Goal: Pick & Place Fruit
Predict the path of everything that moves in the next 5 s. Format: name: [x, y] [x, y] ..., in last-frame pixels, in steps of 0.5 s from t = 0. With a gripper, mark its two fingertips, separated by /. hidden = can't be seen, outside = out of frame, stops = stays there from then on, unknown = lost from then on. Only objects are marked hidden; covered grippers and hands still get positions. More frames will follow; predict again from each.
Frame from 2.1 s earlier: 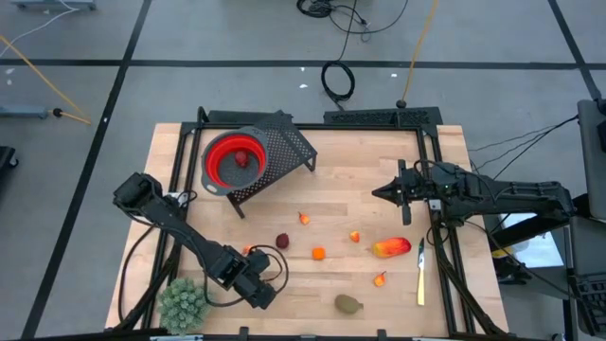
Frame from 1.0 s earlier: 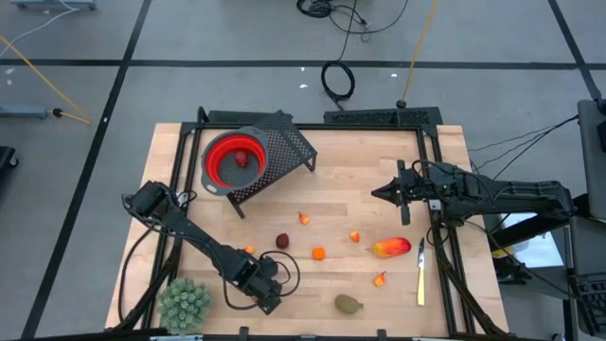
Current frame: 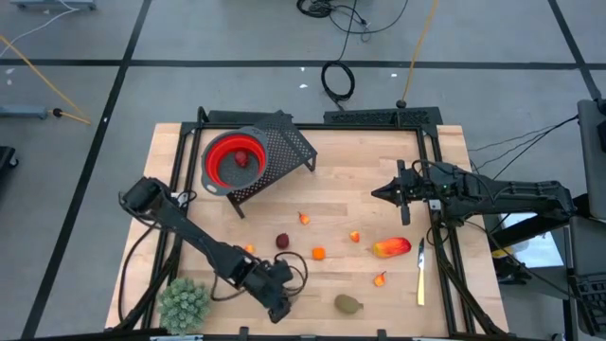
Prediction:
brown kiwi: hidden hidden [304, 264] [295, 267] [295, 234] [294, 203] [296, 206] [315, 206] [292, 181] [268, 156] hidden
robot's left gripper: [286, 294]/[291, 306] [306, 267]/[307, 283] [313, 258]/[308, 279] [302, 261]/[292, 285] [306, 225]/[301, 243] [300, 199]/[298, 201] [301, 201]/[306, 205] [317, 203]/[324, 206] [309, 176]/[317, 179] [266, 147]/[278, 152] [227, 146]/[241, 151]

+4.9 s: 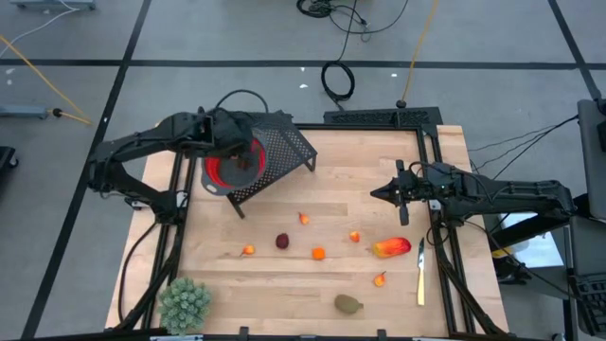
robot's left gripper: [234, 144]/[247, 149] [224, 148]/[238, 154] [218, 160]/[233, 164] [218, 163]/[232, 167] [219, 162]/[233, 167] [216, 159]/[235, 167] [222, 146]/[240, 155] [227, 152]/[244, 163] [236, 148]/[246, 160] [234, 165]/[240, 172] [231, 172]/[231, 172]
robot's right gripper: [370, 194]/[370, 194] [370, 194]/[370, 194] [370, 194]/[370, 194] [370, 194]/[370, 194] [370, 194]/[370, 194] [370, 194]/[370, 194] [370, 194]/[370, 194] [371, 201]/[371, 201] [373, 214]/[373, 214] [380, 232]/[380, 232] [377, 239]/[377, 239]

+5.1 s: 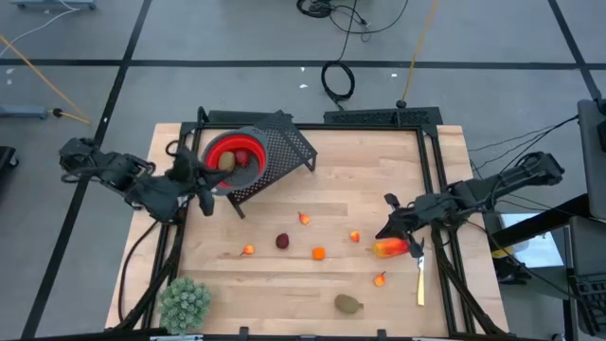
red-yellow mango: [391, 247] [391, 247] [391, 247] [391, 247] [391, 247] [391, 247] [391, 247] [391, 246] [378, 238] [345, 217] [335, 197]
robot's left gripper: [229, 172]/[230, 173] [223, 169]/[223, 170] [214, 169]/[214, 170] [204, 170]/[204, 171] [198, 168]/[198, 168] [198, 170]/[198, 172] [198, 171]/[198, 172] [198, 171]/[198, 173] [199, 172]/[199, 173] [199, 176]/[199, 177] [199, 177]/[199, 178]
robot's right gripper: [376, 237]/[376, 237] [383, 234]/[383, 234] [390, 233]/[390, 233] [400, 246]/[398, 237] [399, 252]/[396, 234] [395, 255]/[393, 237] [394, 256]/[392, 239] [395, 255]/[392, 239] [388, 256]/[385, 242] [339, 231]/[339, 216] [330, 206]/[330, 189]

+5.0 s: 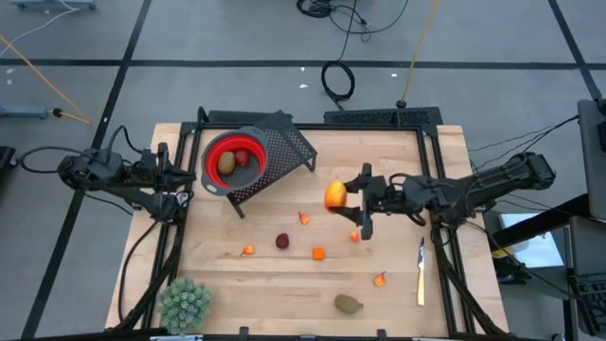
red-yellow mango: [335, 197] [341, 188] [350, 174] [353, 169] [348, 180] [342, 195] [340, 197] [320, 206] [320, 210] [324, 213] [326, 206]
robot's left gripper: [199, 177]/[199, 178] [198, 183]/[197, 185] [198, 188]/[198, 189] [198, 189]/[197, 190] [210, 201]/[210, 202] [214, 211]/[213, 212] [211, 207]/[211, 208] [221, 202]/[221, 203] [252, 205]/[252, 206] [287, 204]/[288, 205] [314, 208]/[315, 210]
robot's right gripper: [330, 206]/[330, 189] [334, 197]/[334, 179] [350, 179]/[344, 166] [350, 173]/[344, 164] [339, 185]/[337, 173] [335, 207]/[333, 187] [332, 207]/[332, 187] [313, 213]/[315, 196] [314, 220]/[317, 204] [323, 220]/[324, 204] [325, 211]/[327, 195]

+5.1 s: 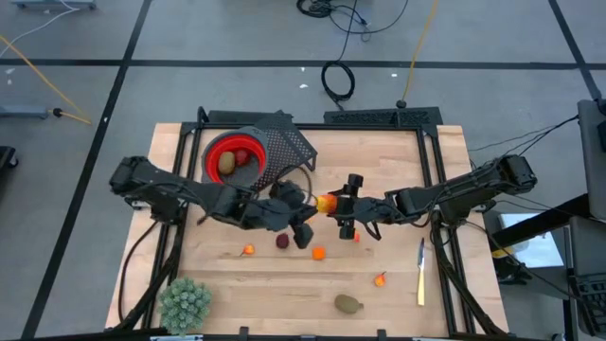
red-yellow mango: [326, 204] [326, 203] [326, 203] [325, 202] [324, 202] [322, 204] [316, 204] [306, 195] [292, 179] [277, 164] [280, 165]
robot's left gripper: [317, 208]/[318, 209] [320, 214]/[320, 215] [319, 206]/[321, 209] [311, 191]/[323, 203] [314, 191]/[330, 207] [318, 196]/[326, 204] [309, 198]/[317, 206] [304, 192]/[311, 200] [281, 167]/[289, 174] [268, 160]/[277, 167] [267, 157]/[276, 164]
robot's right gripper: [326, 209]/[329, 194] [326, 209]/[329, 194] [326, 209]/[329, 194] [326, 207]/[329, 192] [321, 207]/[324, 191] [321, 210]/[324, 193] [324, 222]/[326, 201] [338, 226]/[340, 211] [343, 232]/[343, 231] [357, 229]/[357, 229] [372, 222]/[372, 222]

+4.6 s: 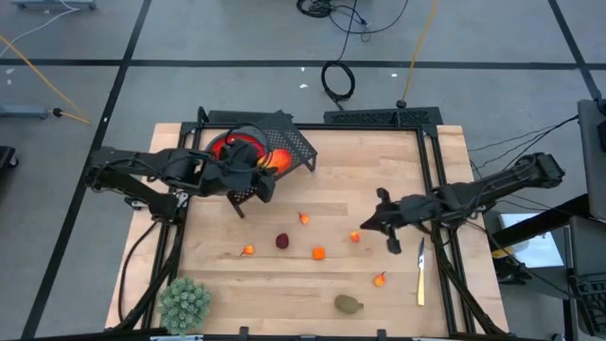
red-yellow mango: [275, 161] [281, 166] [285, 186] [285, 207] [283, 183] [278, 156] [277, 158] [268, 151] [259, 144] [246, 144] [234, 148]
robot's left gripper: [268, 159]/[277, 166] [267, 157]/[276, 164] [298, 173]/[299, 185] [276, 211]/[262, 229] [276, 161]/[269, 171] [272, 156]/[267, 163] [268, 156]/[275, 162] [261, 148]/[271, 153] [254, 139]/[265, 148] [244, 147]/[255, 155] [225, 149]/[235, 153]
robot's right gripper: [361, 227]/[361, 227] [374, 222]/[374, 222] stops

